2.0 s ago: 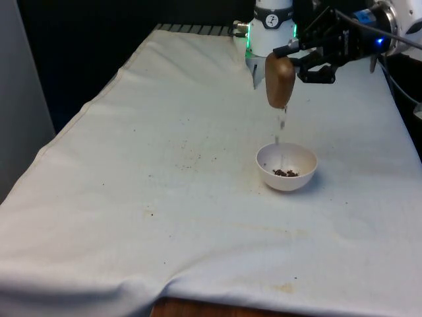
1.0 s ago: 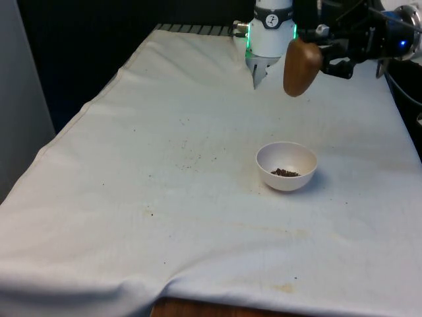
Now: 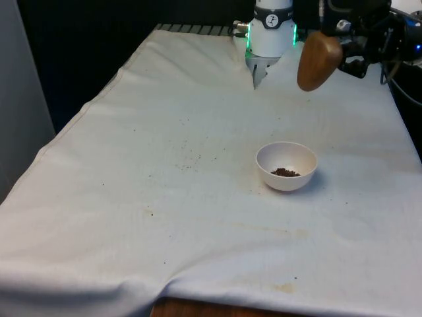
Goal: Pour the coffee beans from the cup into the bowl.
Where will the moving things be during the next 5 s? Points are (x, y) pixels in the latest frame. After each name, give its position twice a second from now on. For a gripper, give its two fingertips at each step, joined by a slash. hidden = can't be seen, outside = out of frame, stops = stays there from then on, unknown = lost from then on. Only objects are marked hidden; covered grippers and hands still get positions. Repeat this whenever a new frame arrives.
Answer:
wooden cup: (319, 60) (313, 66) (304, 62) (292, 53) (277, 46) (261, 49) (247, 59) (231, 69) (215, 75) (203, 83) (194, 92)
robot gripper: (321, 31)/(324, 44) (313, 37)/(316, 49) (303, 33)/(307, 44) (292, 23)/(295, 34) (276, 16)/(281, 27) (259, 20)/(265, 30) (242, 31)/(248, 40) (225, 42)/(230, 50) (207, 49)/(213, 56) (194, 58)/(201, 65) (183, 70)/(192, 75)

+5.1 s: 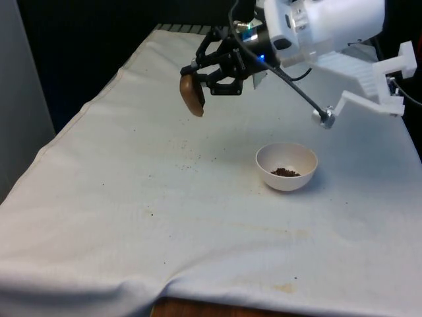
wooden cup: (192, 94) (191, 99) (195, 102) (201, 106) (202, 112) (200, 116) (198, 120) (194, 122) (190, 123) (189, 124) (188, 127)
robot gripper: (181, 73)/(191, 77) (179, 79)/(188, 83) (181, 83)/(191, 86) (186, 88)/(196, 91) (186, 96)/(196, 98) (183, 102)/(195, 104) (180, 108)/(193, 110) (175, 111)/(189, 115) (170, 113)/(186, 117) (168, 116)/(184, 119) (167, 120)/(183, 122)

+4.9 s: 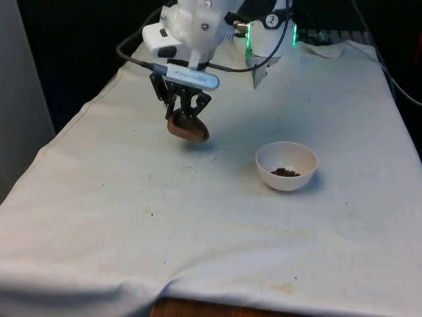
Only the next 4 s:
wooden cup: (188, 126) (188, 131) (187, 135) (184, 141) (180, 145) (180, 147) stops
robot gripper: (167, 119)/(183, 121) (167, 125)/(182, 125) (166, 129)/(181, 129) (165, 136)/(178, 134) (159, 140)/(174, 138) (152, 137)/(177, 139) (148, 128)/(183, 134) (148, 113)/(187, 120) (148, 104)/(188, 110)

